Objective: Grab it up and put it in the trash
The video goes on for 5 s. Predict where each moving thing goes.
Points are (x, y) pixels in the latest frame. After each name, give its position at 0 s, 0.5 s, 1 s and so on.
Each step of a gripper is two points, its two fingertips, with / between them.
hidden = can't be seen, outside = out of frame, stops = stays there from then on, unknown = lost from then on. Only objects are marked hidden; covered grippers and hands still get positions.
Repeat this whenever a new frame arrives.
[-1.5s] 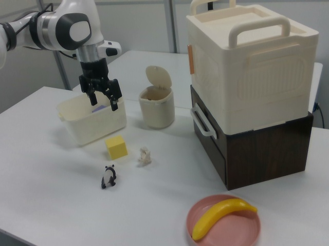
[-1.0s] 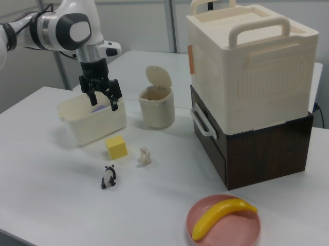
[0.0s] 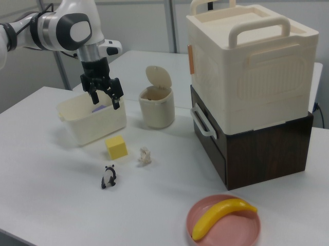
crumpled white paper: (144, 156) (144, 156) (144, 156) (144, 156) (146, 146) (151, 115) (155, 90) hidden hidden hidden hidden
gripper: (116, 108)/(98, 104) (121, 114)/(102, 110) (143, 131)/(123, 128) (152, 150)/(134, 147) (149, 152)/(143, 152) (145, 116)/(144, 116) (155, 86)/(154, 86) (149, 88)/(143, 83) (140, 98)/(126, 90) (113, 102)/(96, 97) (110, 106)/(92, 101)

